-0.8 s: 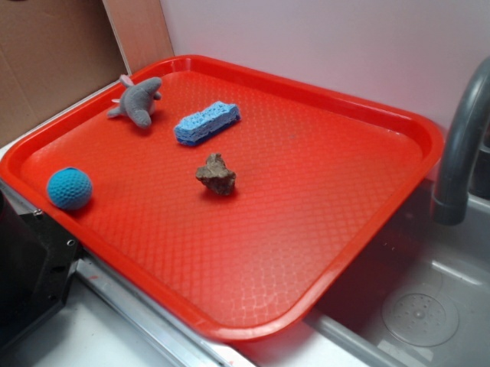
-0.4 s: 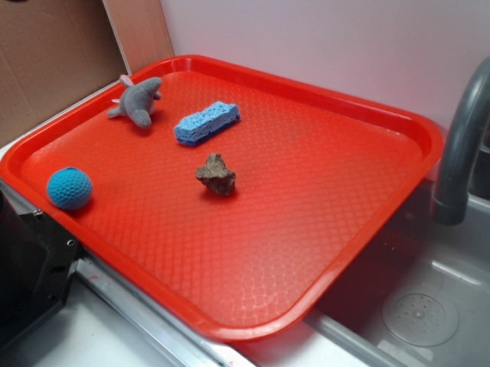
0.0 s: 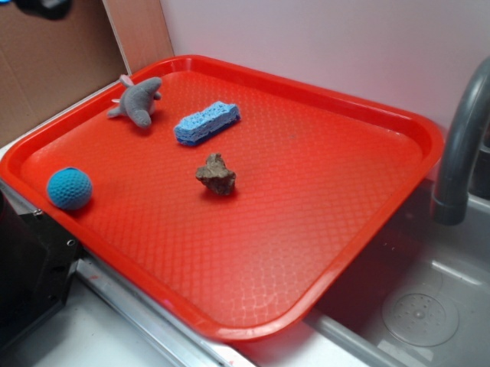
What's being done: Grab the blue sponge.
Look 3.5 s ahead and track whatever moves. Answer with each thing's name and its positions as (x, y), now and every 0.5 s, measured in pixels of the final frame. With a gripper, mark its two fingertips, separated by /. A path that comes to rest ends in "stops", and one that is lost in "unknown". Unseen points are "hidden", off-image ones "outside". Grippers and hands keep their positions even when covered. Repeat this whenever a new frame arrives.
blue sponge: (207, 123) (207, 123) (207, 123) (207, 123) (207, 123) (208, 125) (190, 99) (156, 54)
robot's right gripper: (7, 0)/(45, 8) (69, 30)/(119, 38) (132, 56)/(181, 64) (172, 101)/(214, 114) (197, 117)/(234, 131) (206, 124)/(229, 133) (186, 110)/(211, 122) (150, 51)/(176, 59)

